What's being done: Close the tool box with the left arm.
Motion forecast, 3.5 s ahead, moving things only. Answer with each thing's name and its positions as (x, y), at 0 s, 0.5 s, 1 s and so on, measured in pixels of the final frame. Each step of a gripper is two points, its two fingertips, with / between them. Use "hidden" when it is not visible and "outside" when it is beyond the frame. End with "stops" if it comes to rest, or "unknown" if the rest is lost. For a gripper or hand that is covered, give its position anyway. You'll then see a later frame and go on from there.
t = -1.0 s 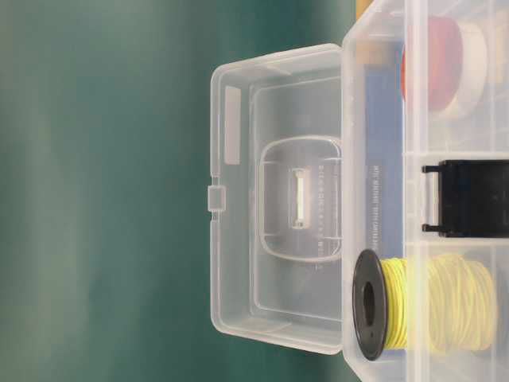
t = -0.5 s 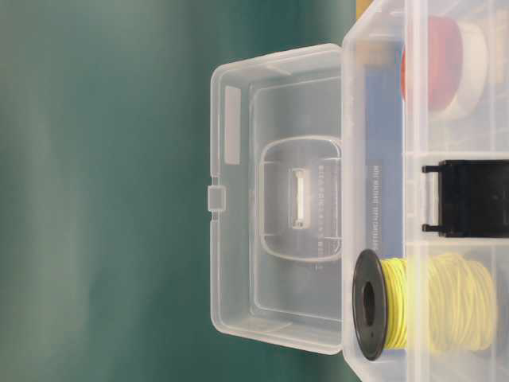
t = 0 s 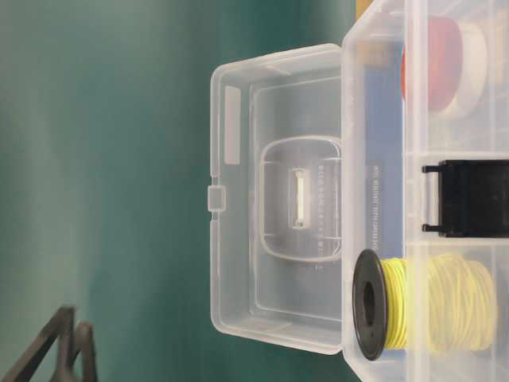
clear plastic tool box lid: (277, 199) (277, 199) (277, 199) (273, 199) (256, 198) (258, 196) (345, 193) (346, 193)
black robot gripper: (70, 307)/(87, 324) (170, 239)/(171, 264) (218, 239)/(220, 249) (224, 238)/(228, 244) (182, 255)/(186, 262) (218, 317)/(221, 325) (158, 371)/(162, 377) outside

